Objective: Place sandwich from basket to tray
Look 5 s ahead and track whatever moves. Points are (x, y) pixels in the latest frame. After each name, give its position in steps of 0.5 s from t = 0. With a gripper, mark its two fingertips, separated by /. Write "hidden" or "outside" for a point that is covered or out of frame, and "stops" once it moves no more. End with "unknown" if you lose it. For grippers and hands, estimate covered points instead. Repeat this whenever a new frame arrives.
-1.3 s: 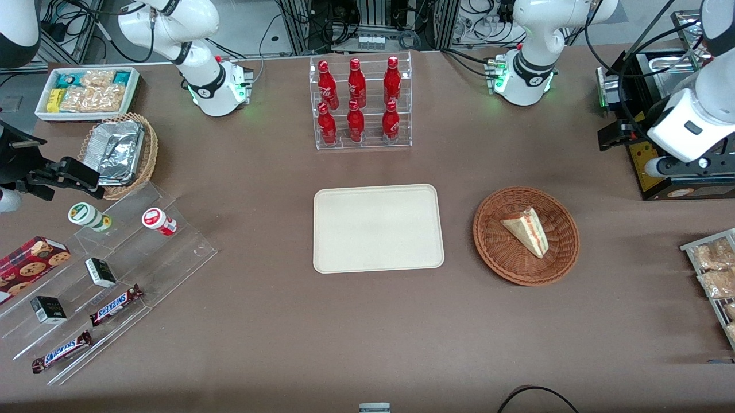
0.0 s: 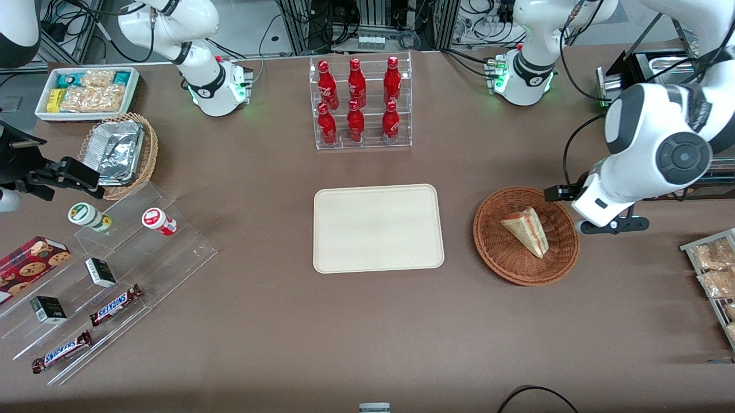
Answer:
triangular sandwich: (527, 231) (527, 231) (527, 231) (527, 231) (527, 231) (529, 231) (531, 231) (507, 225) (443, 225) (400, 230) (380, 234)
gripper: (552, 198)/(590, 194) (537, 212)/(570, 202) (528, 224)/(553, 204) (521, 227)/(543, 205) (516, 228)/(537, 207) (519, 225)/(531, 213) (530, 216)/(533, 213) (507, 202)/(512, 200) (442, 202)/(447, 202) (392, 211)/(396, 210) (375, 217)/(379, 216)

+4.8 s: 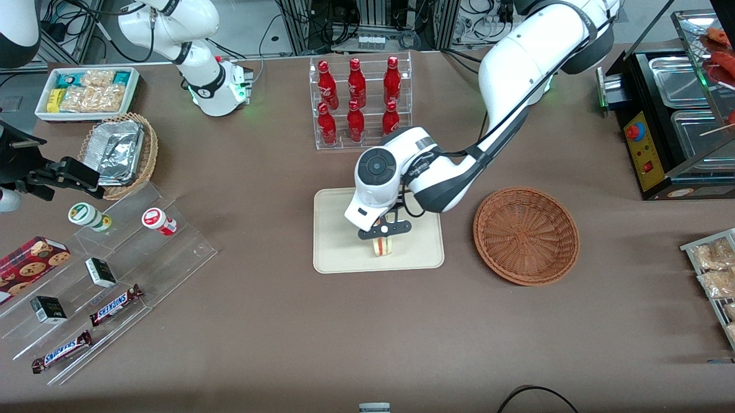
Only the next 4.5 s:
gripper: (378, 214)/(382, 213) (375, 218)/(379, 217) (375, 218)/(379, 217) (370, 217)/(380, 215) (360, 218)/(391, 210) (382, 207)/(417, 198) (422, 207)/(458, 192) (470, 204)/(509, 190) (501, 185)/(542, 174) (551, 157)/(596, 152)

